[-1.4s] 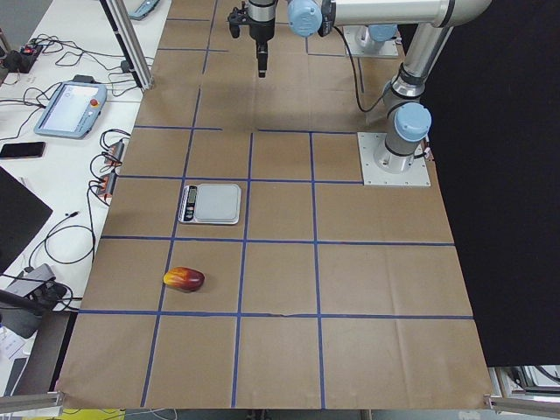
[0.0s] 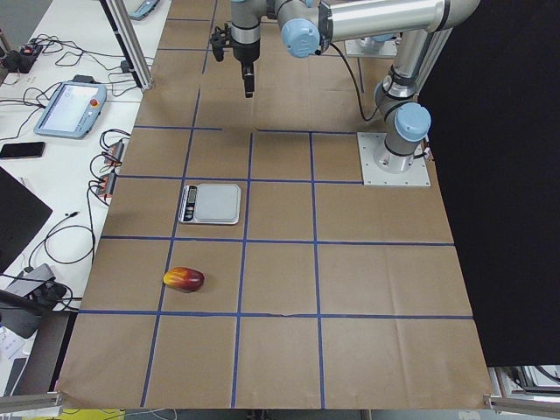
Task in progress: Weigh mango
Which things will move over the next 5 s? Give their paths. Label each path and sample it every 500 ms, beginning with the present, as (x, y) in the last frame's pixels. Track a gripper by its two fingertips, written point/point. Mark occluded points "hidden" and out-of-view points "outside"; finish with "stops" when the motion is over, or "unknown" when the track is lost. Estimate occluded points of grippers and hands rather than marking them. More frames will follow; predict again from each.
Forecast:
red-yellow mango: (184, 279) (184, 279) (184, 279) (184, 279) (184, 279) (184, 278) (184, 276) (190, 262) (202, 229) (212, 201) (211, 200)
robot gripper: (248, 97)/(249, 88) (216, 168)/(218, 157) (183, 240)/(186, 226) (168, 276)/(171, 261) (162, 292)/(165, 276) (165, 291)/(169, 275) (169, 291)/(172, 274) (177, 276)/(180, 260) (190, 242)/(193, 227) (202, 213)/(204, 198) (202, 211)/(204, 197)

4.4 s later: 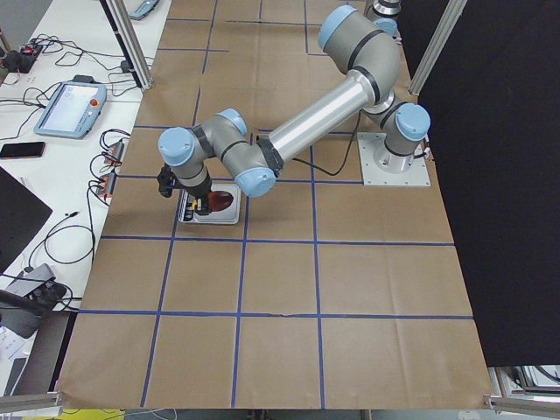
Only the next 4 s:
robot gripper: (202, 213)/(204, 199) (202, 212)/(204, 197) (202, 210)/(204, 196) (208, 189)/(210, 176) (217, 160)/(218, 149) (231, 123)/(232, 114) (253, 76)/(253, 68) (257, 76)/(257, 68) (261, 76)/(261, 68)

